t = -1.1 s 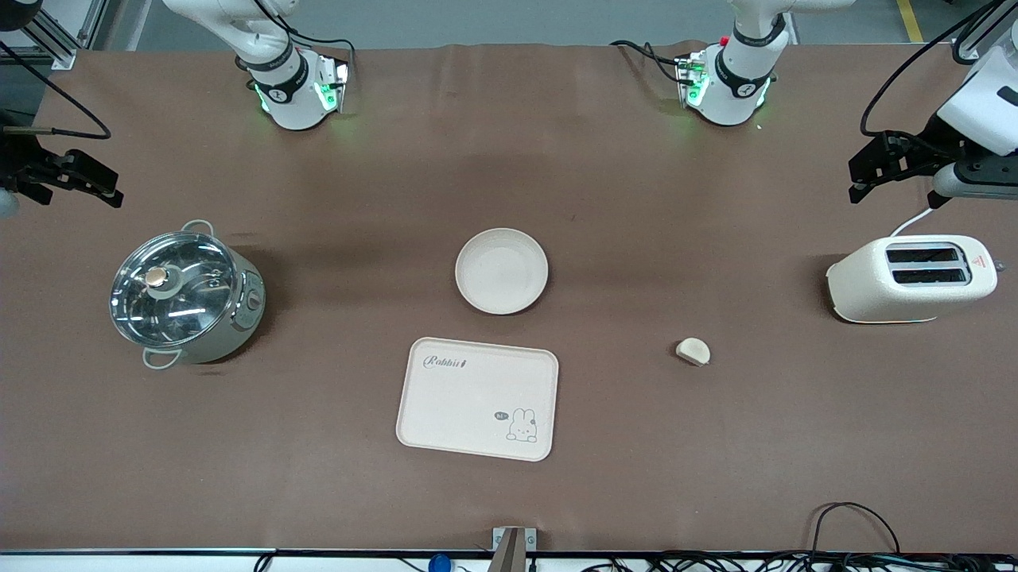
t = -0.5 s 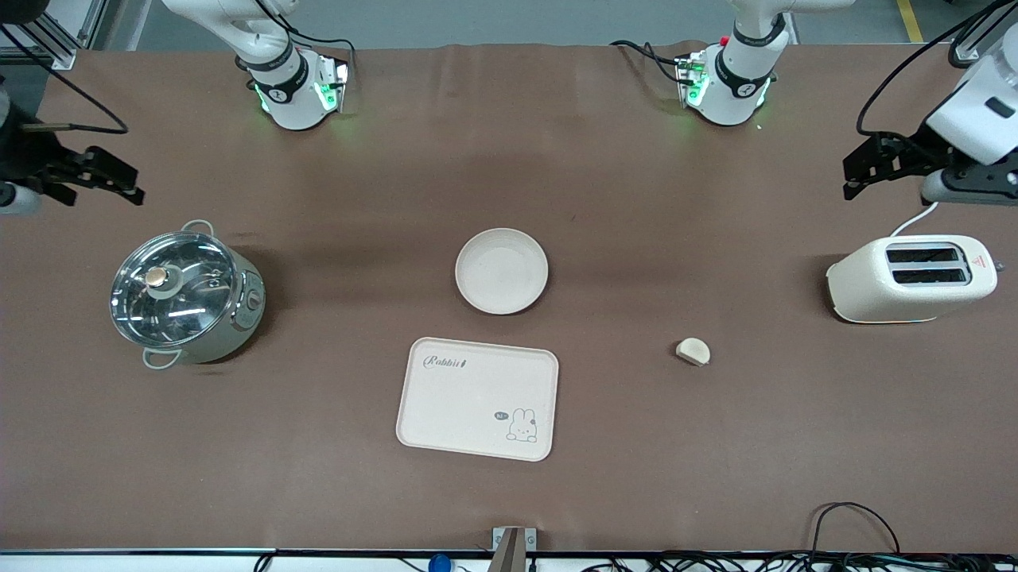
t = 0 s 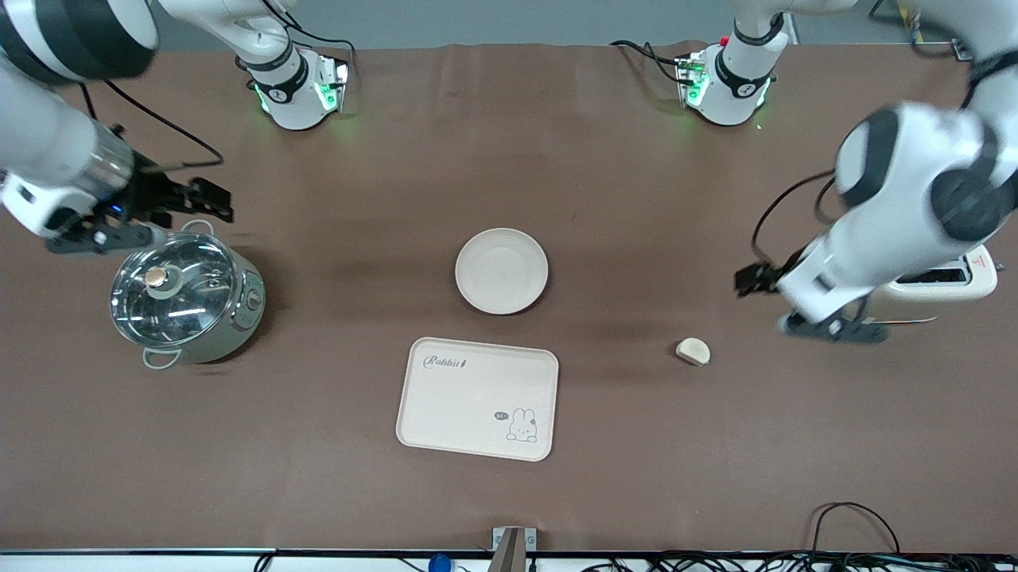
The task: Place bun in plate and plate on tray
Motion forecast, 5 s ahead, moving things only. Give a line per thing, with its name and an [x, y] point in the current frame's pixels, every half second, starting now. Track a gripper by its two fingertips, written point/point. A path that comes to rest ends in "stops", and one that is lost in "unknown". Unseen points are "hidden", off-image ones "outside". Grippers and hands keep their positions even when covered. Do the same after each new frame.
small pale bun: [692, 351] [692, 351] [689, 351] [677, 350] [584, 307] [515, 280] [490, 278] [485, 280] [488, 284] [488, 322] [456, 383]
round cream plate: [501, 270] [501, 270] [501, 270] [501, 270] [501, 270] [501, 270] [501, 270] [501, 270] [504, 274] [506, 313] [474, 373]
robot's left gripper: [741, 294]/[795, 299] [676, 350]/[719, 355] [678, 347]/[709, 350] [682, 350]/[687, 350] [585, 309]/[590, 308] [509, 269]/[513, 267] [488, 277]/[517, 264] [533, 304]/[576, 295] [694, 323]/[749, 321] [799, 268]/[864, 273] [871, 207]/[945, 213]
robot's right gripper: [174, 224]/[230, 218] [275, 283]/[319, 278] [357, 281]/[396, 276] [398, 269]/[435, 264] [418, 271]/[454, 267] [431, 273]/[466, 269] [442, 271]/[466, 268] [454, 269]/[466, 267] [460, 274]/[461, 273] [458, 312]/[460, 312] [426, 375]/[428, 375]

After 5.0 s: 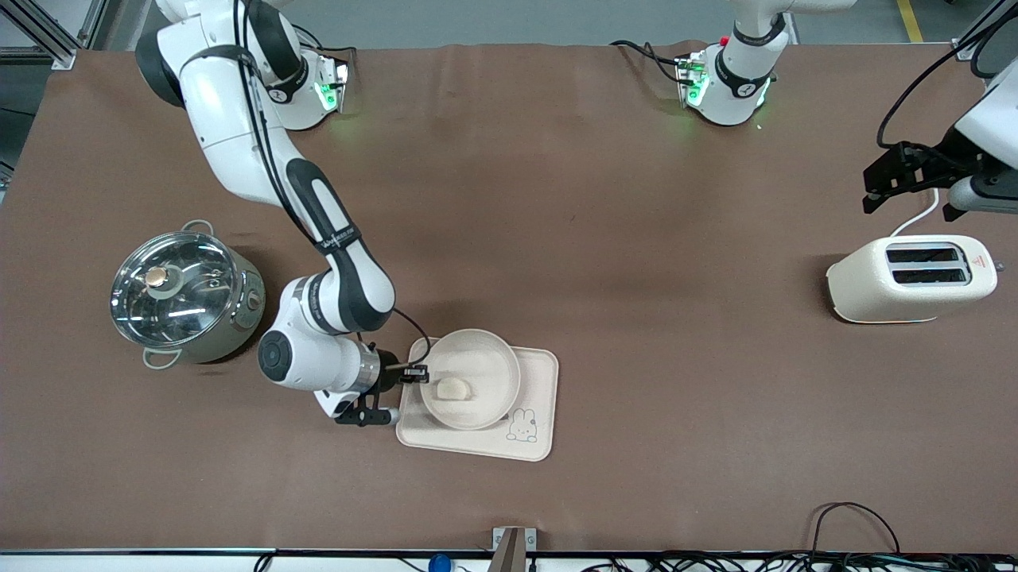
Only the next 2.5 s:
robot's left gripper: [869, 208]/[942, 215] [861, 220]/[933, 227] [860, 225]/[927, 228] [859, 237]/[926, 240] [865, 238]/[932, 240] [867, 238]/[935, 240]
robot's right gripper: [424, 378]/[426, 378] [435, 385]/[436, 385] [425, 388]/[434, 388] [394, 387]/[430, 387] [256, 364]/[297, 365] [91, 263]/[150, 259]

